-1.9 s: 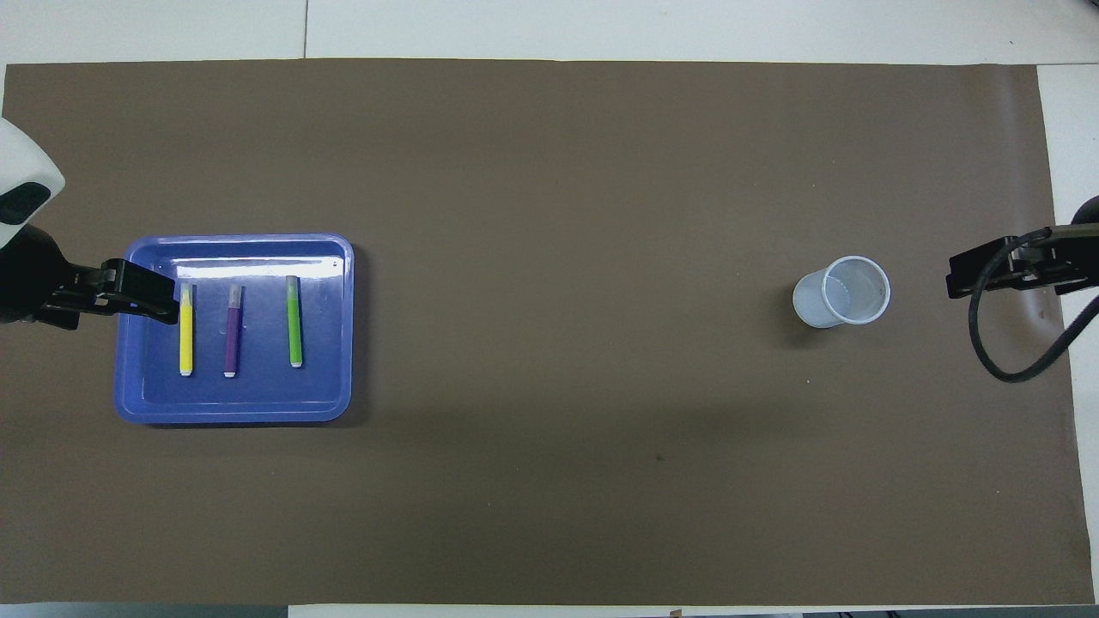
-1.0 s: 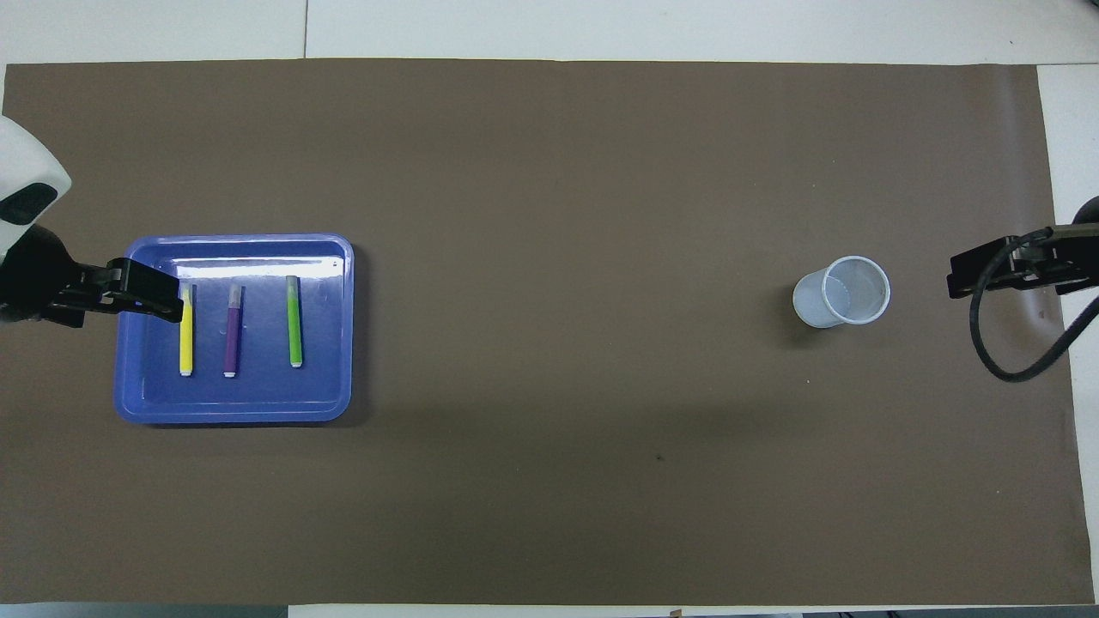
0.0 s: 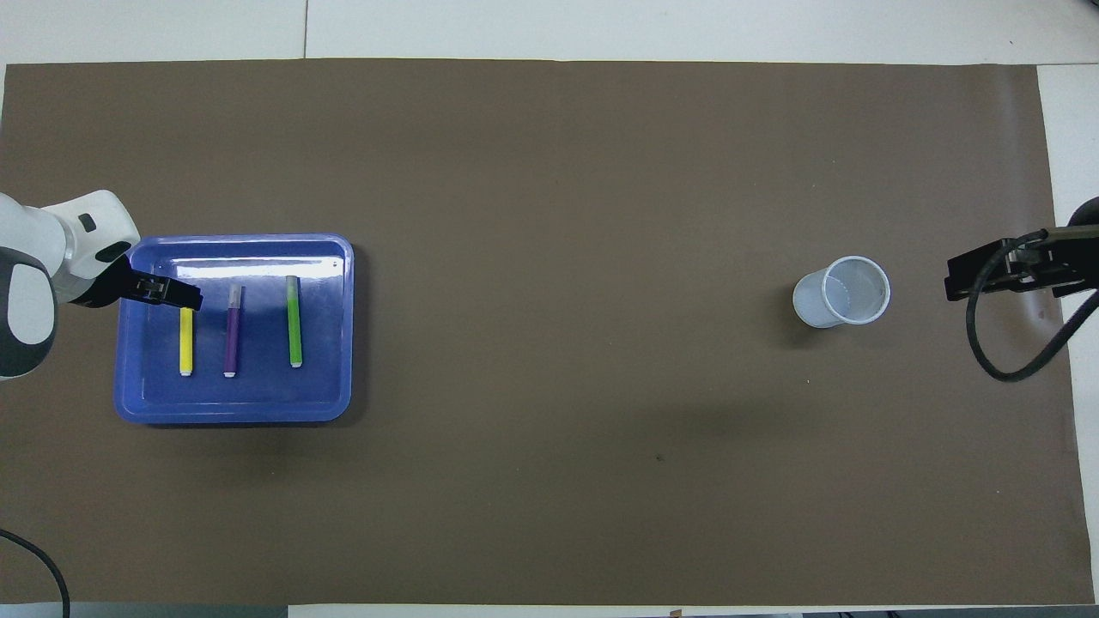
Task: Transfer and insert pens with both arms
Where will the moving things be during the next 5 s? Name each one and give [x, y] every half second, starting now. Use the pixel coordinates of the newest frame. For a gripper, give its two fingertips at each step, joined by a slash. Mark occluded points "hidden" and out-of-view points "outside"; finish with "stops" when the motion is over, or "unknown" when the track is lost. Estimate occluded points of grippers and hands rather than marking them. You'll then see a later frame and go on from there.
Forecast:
yellow pen: [186, 330] [186, 330] [186, 330] [186, 330] [186, 330] [182, 330] [181, 329] [174, 320] [189, 316] [217, 315] [258, 314]
robot's left gripper: [197, 303]/[135, 293] [198, 317]/[143, 307] [202, 329]/[155, 320] [201, 329]/[161, 322] [200, 329]/[167, 323] [191, 326]/[179, 324] [190, 326]/[179, 324] [183, 317]/[171, 315] [170, 306]/[158, 306] [200, 294]/[186, 296] [287, 292]/[276, 303]
robot's right gripper: [1054, 286]/[955, 290] [1054, 285]/[954, 289] [1051, 285]/[952, 289] [1049, 285]/[951, 289] [1049, 282]/[950, 286] [1047, 267]/[948, 271] [1047, 267]/[948, 271] [1049, 266]/[950, 271] [1049, 266]/[950, 271] [979, 268]/[894, 268] [852, 247]/[779, 232]

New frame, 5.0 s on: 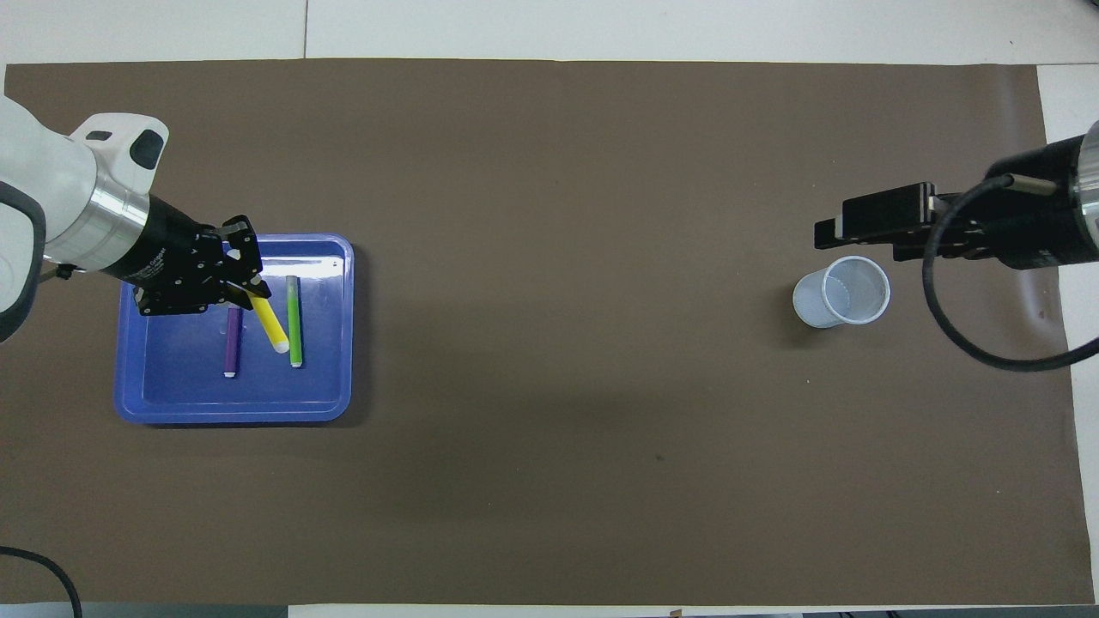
yellow pen: [263, 314] [400, 321] [474, 329] [493, 335] [507, 341] [507, 341] [503, 339] [502, 336] [521, 329] [616, 309] [770, 275]
robot's left gripper: [294, 292]/[283, 304] [401, 312]/[395, 329] [472, 324]/[472, 341] [480, 319]/[482, 337] [502, 331]/[506, 348] [503, 337]/[508, 354] [500, 330]/[505, 347] [499, 331]/[504, 348] [496, 322]/[505, 353] [479, 299]/[506, 386] [474, 294]/[494, 384]
robot's right gripper: [835, 247]/[762, 231] [691, 268]/[618, 231] [620, 328]/[544, 286] [603, 346]/[525, 316] [581, 330]/[503, 311] [583, 330]/[507, 315] [577, 339]/[506, 329] [544, 328]/[524, 325] [543, 321]/[527, 319] [656, 287]/[641, 284] [817, 256]/[803, 257]

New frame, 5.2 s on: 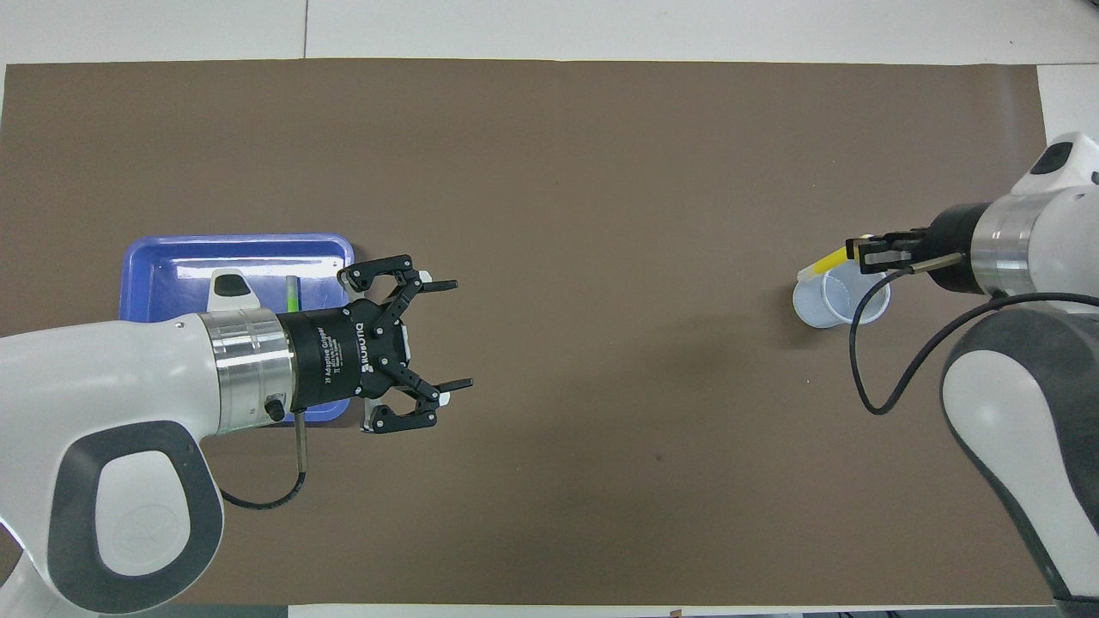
yellow pen: [828, 263] [853, 267] [855, 271] [850, 273] stops
robot's left gripper: [453, 288]/[467, 377] [368, 293]/[359, 376] [297, 308]/[260, 370] [235, 323]/[174, 344] [246, 319]/[186, 314] [255, 316]/[198, 311] [251, 318]/[213, 314] [239, 317]/[227, 315] [238, 316]/[228, 315] [228, 309]/[217, 308] [208, 302]/[197, 302]
robot's right gripper: [863, 248]/[849, 251] [891, 257]/[878, 261] [880, 263]/[867, 267] [868, 271]/[856, 276] [867, 265]/[855, 270] [866, 265]/[854, 269] [889, 259]/[842, 277] [923, 242]/[857, 265] [1042, 229]/[954, 245] [1084, 234]/[984, 234] [1088, 260]/[987, 260]

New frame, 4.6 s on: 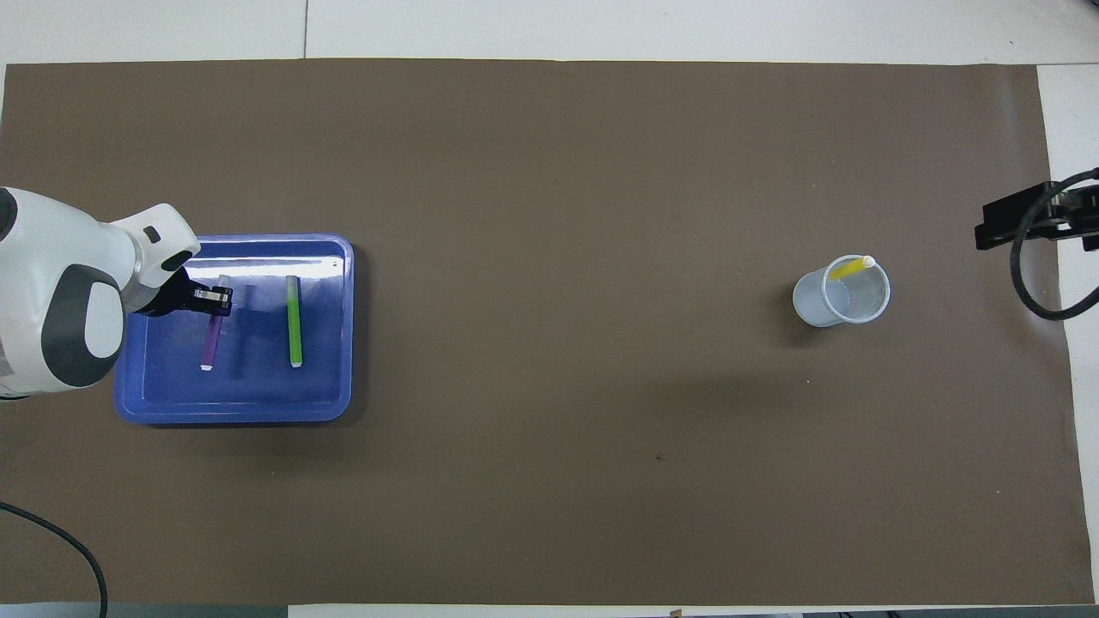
purple pen: [215, 323] [227, 322] [263, 319] [353, 312] [427, 313] [540, 339] [526, 338] [533, 337] [532, 336] stops
robot's left gripper: [226, 309]/[215, 307] [207, 299]/[195, 300] [263, 292]/[252, 300] [360, 298]/[353, 314] [477, 314]/[478, 332] [520, 341]/[525, 358] [512, 334]/[519, 350] stops
robot's right gripper: [1085, 242]/[984, 241] [1088, 263]/[987, 263] [1081, 265]/[982, 264] [927, 257]/[849, 242] [709, 263]/[633, 233] [615, 321]/[531, 300] [622, 332]/[537, 328] [616, 310]/[532, 307] [605, 311]/[527, 309] [589, 315]/[530, 314] [555, 316]/[537, 316]

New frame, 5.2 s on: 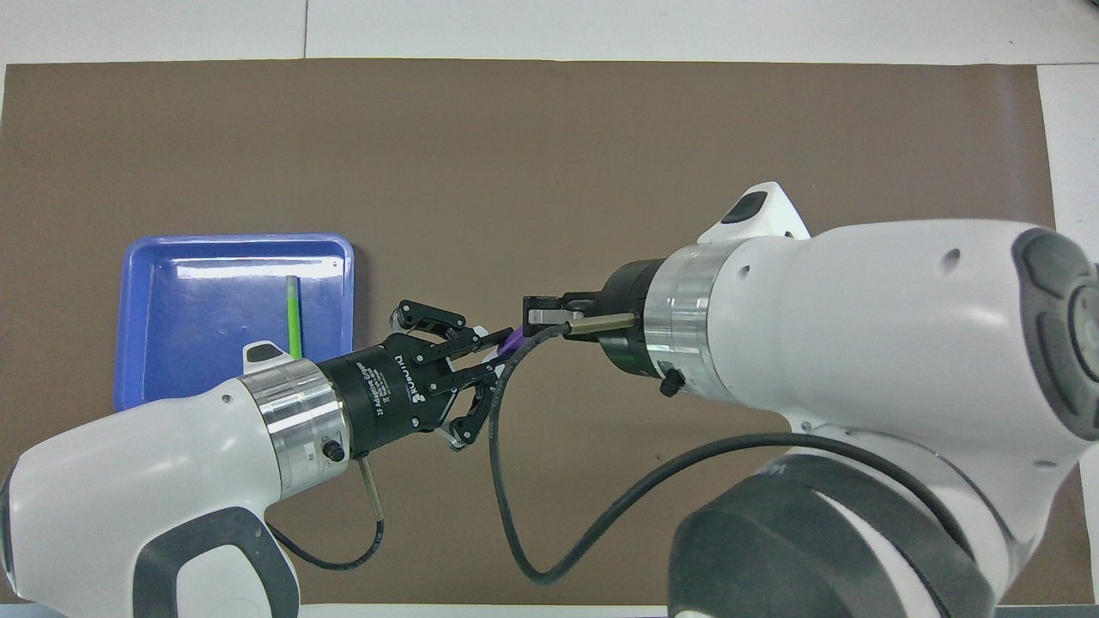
purple pen: [524, 333] [619, 302] [747, 277] [865, 274] [880, 280] [874, 293] [870, 295] stops
robot's left gripper: [511, 336]/[519, 352] [491, 312]/[525, 378] [449, 288]/[478, 375] [381, 316]/[371, 396] [294, 317]/[256, 370] [293, 332]/[233, 345] [326, 321]/[268, 324] [321, 321]/[272, 322] [301, 321]/[288, 321] [299, 321]/[288, 322] [286, 318]/[275, 318]
robot's right gripper: [555, 316]/[538, 316] [655, 268]/[639, 267] [833, 249]/[819, 253] [912, 251]/[899, 258] [904, 267]/[891, 273] [901, 280]/[888, 285] [889, 284]/[877, 289] [892, 283]/[872, 291] [928, 265]/[864, 289] [984, 257]/[909, 266] [1043, 250]/[951, 248]

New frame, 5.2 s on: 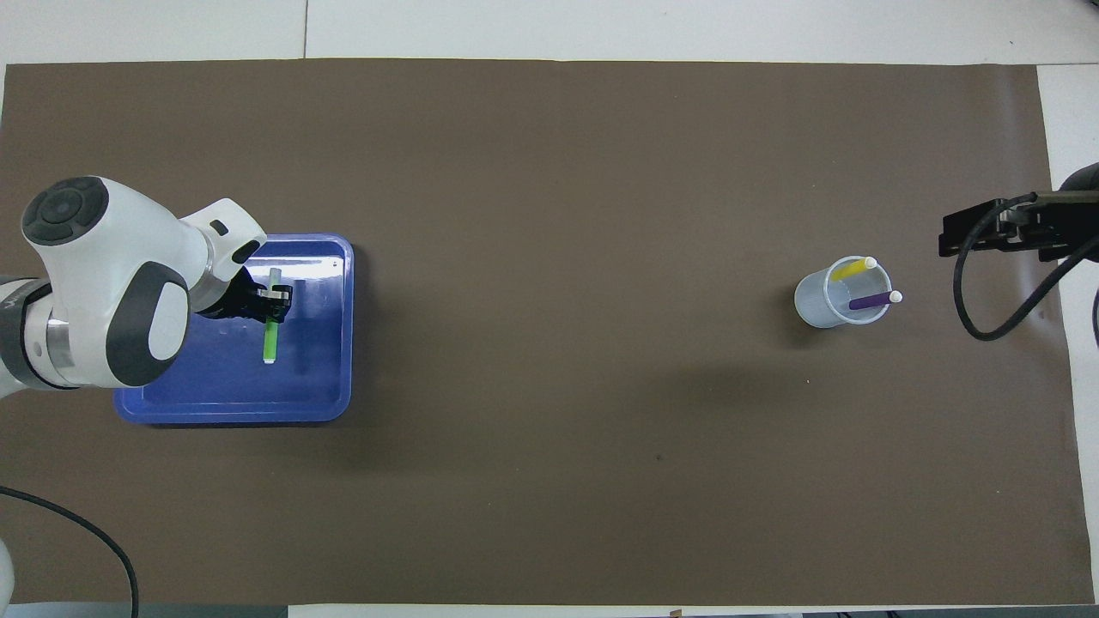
green pen: [271, 316] [256, 316] [300, 332] [406, 317] [516, 328] [583, 365] [597, 375] [609, 382] [604, 379] stops
robot's left gripper: [281, 316]/[270, 316] [260, 318]/[248, 320] [299, 320]/[289, 329] [417, 307]/[412, 324] [534, 321]/[537, 339] [595, 365]/[601, 382] [616, 375]/[623, 392] [607, 373]/[615, 389] [602, 369]/[611, 385] stops
robot's right gripper: [1041, 250]/[947, 247] [1029, 260]/[935, 256] [1032, 261]/[938, 256] [1032, 270]/[938, 264] [968, 273]/[887, 263] [840, 266]/[780, 232] [710, 297]/[632, 279] [689, 357]/[599, 353] [685, 369]/[593, 368] [641, 363]/[596, 363] [631, 347]/[600, 347]

